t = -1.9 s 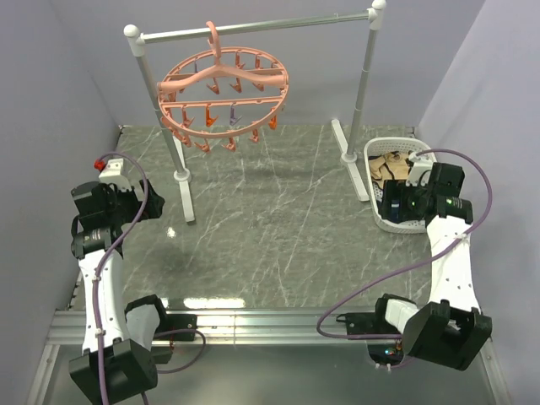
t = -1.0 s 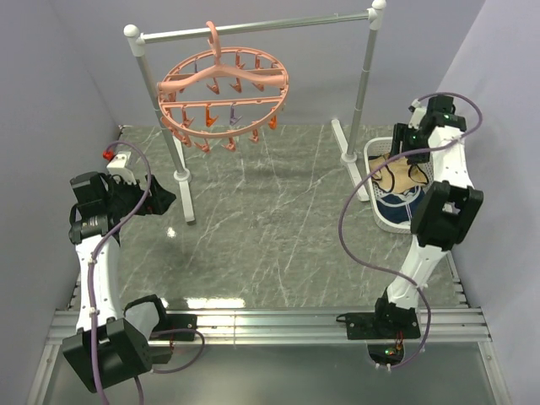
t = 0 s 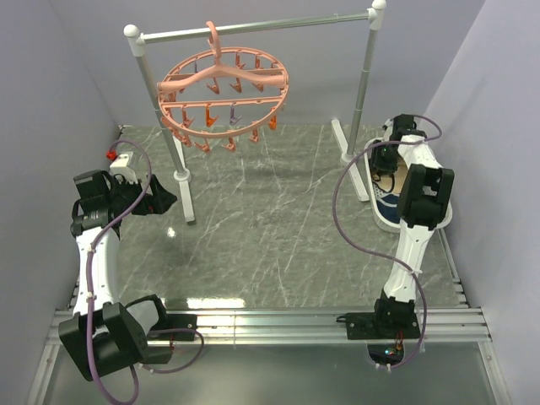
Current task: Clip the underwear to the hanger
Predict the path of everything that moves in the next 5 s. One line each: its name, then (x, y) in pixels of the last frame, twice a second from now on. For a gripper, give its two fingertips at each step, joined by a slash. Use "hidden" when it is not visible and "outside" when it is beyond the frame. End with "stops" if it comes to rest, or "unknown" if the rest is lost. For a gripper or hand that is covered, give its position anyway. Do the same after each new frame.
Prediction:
beige underwear with dark trim: (397, 172) (398, 162) (381, 176) (337, 207) (307, 220) (301, 222) (275, 239) (266, 246) stops
robot's left gripper: (152, 196)/(175, 197) (151, 195)/(175, 196) (149, 190)/(173, 191) (152, 190)/(175, 190) (156, 193)/(179, 197) (166, 196)/(186, 200) (176, 210)/(189, 206) (196, 212)/(209, 218) (198, 232)/(212, 242) (204, 231)/(217, 237) (215, 236)/(223, 240)
robot's right gripper: (369, 173)/(377, 175) (397, 163)/(397, 163) (382, 158)/(382, 158) (314, 192)/(314, 192) (258, 213)/(268, 212) (281, 217)/(286, 216) (252, 245)/(257, 243) (263, 221)/(268, 220) (310, 196)/(318, 196) (297, 200)/(306, 199) (290, 207)/(298, 207)

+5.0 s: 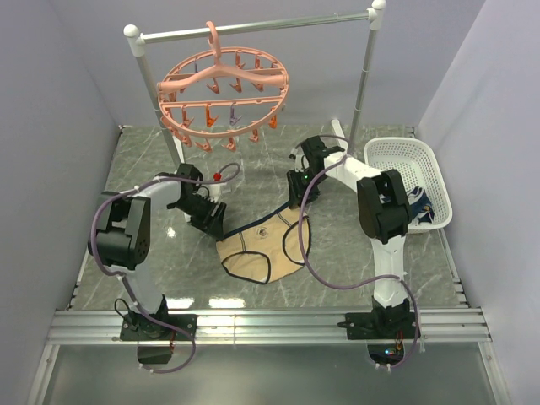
robot's left gripper: (215, 235)/(223, 239) (219, 242)/(219, 242) (219, 231)/(219, 231) (211, 222)/(228, 237) (195, 206)/(219, 225) (190, 176)/(217, 185) (190, 162)/(207, 164) (228, 181)/(243, 198) (267, 174)/(284, 196) (261, 164)/(280, 188) (250, 176)/(270, 200)
robot's right gripper: (290, 207)/(298, 207) (298, 214)/(298, 214) (308, 215)/(308, 215) (308, 211)/(319, 211) (307, 186)/(324, 183) (293, 151)/(312, 141) (282, 162)/(302, 142) (276, 137)/(296, 121) (276, 131)/(292, 112) (270, 135)/(283, 113) (267, 136)/(278, 115)

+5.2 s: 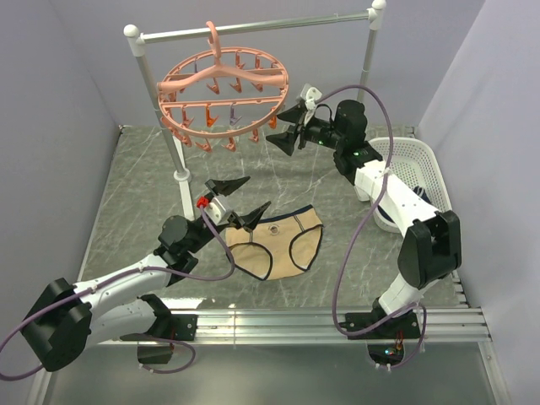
robot's left gripper: (250, 177)/(270, 201) (250, 178)/(270, 201) (250, 178)/(270, 201) (250, 179)/(269, 201) (249, 174)/(265, 190) (282, 206)/(289, 219) (290, 210)/(297, 217) (287, 217)/(293, 223) (287, 217)/(294, 224) (285, 214)/(295, 223) (289, 217)/(289, 217)
robot's right gripper: (267, 136)/(277, 116) (265, 130)/(275, 110) (265, 124)/(273, 109) (267, 120)/(269, 117) (265, 122)/(267, 120) (265, 115)/(267, 113) stops

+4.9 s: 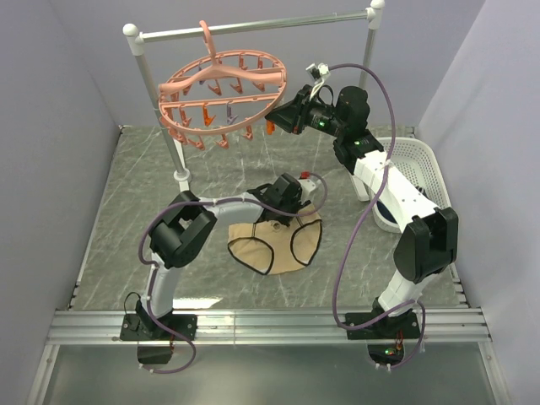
beige underwear with dark trim: (275, 239) (257, 242) (248, 217) (249, 186) (257, 191) (257, 181) (256, 175) (256, 172) (262, 170) (260, 167) (259, 165)
robot's left gripper: (290, 217)/(291, 218) (264, 211)/(264, 211) (255, 188)/(255, 188) (243, 153)/(243, 153) (254, 156)/(254, 156) (250, 146)/(250, 146) (249, 142)/(249, 142) (256, 137)/(256, 137) (259, 135)/(259, 135) (256, 131)/(256, 131) (258, 127)/(258, 127)

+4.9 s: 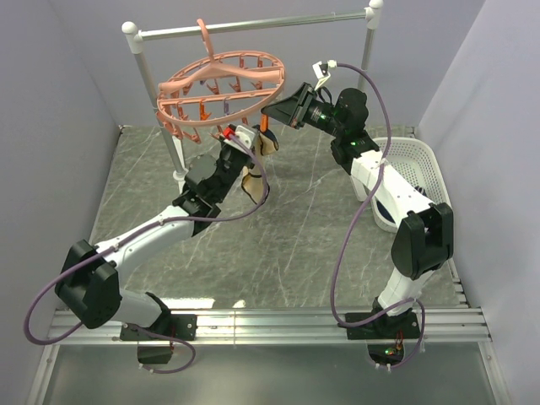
robot's left gripper: (257, 127)/(257, 127) (259, 127)/(259, 127) (258, 121)/(258, 121) (259, 123)/(259, 123) (261, 134)/(262, 135) (252, 142)/(265, 151) (215, 169)/(230, 177) (189, 177)/(203, 179) (188, 172)/(199, 176) (200, 160)/(211, 168) (215, 156)/(226, 166)
robot's right gripper: (262, 109)/(263, 109) (262, 109)/(263, 109) (262, 109)/(263, 109) (260, 108)/(265, 110) (259, 118)/(266, 118) (264, 126)/(274, 123) (276, 124)/(287, 121) (283, 125)/(296, 121) (290, 134)/(301, 125) (263, 162)/(276, 148) (248, 157)/(266, 139)

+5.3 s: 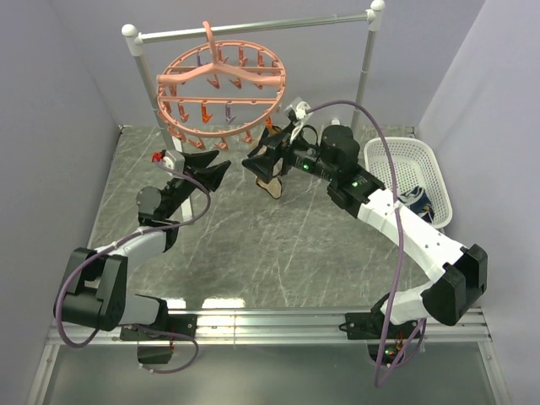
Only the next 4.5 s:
beige underwear with dark trim: (267, 162) (266, 170) (267, 171) (269, 173) (267, 167) (269, 170) (262, 170) (265, 168) (267, 167) (274, 164)
pink round clip hanger: (221, 88) (221, 89) (221, 95) (220, 99) (221, 97) (221, 96) (226, 96) (226, 96) (224, 98) (225, 100)
robot's left gripper: (218, 152)/(229, 161) (222, 146)/(234, 153) (227, 150)/(230, 152) (223, 148)/(226, 151) (223, 151)/(226, 153) (225, 154)/(228, 157) (223, 156)/(229, 161) (220, 165)/(228, 172) (230, 196)/(236, 197) (242, 184)/(247, 179)
robot's right gripper: (243, 161)/(261, 141) (235, 157)/(253, 139) (230, 154)/(248, 138) (221, 156)/(238, 139) (211, 151)/(229, 134) (210, 147)/(227, 136) (215, 136)/(215, 135) (215, 136)/(217, 135) (216, 137)/(219, 135) (225, 134)/(228, 132)

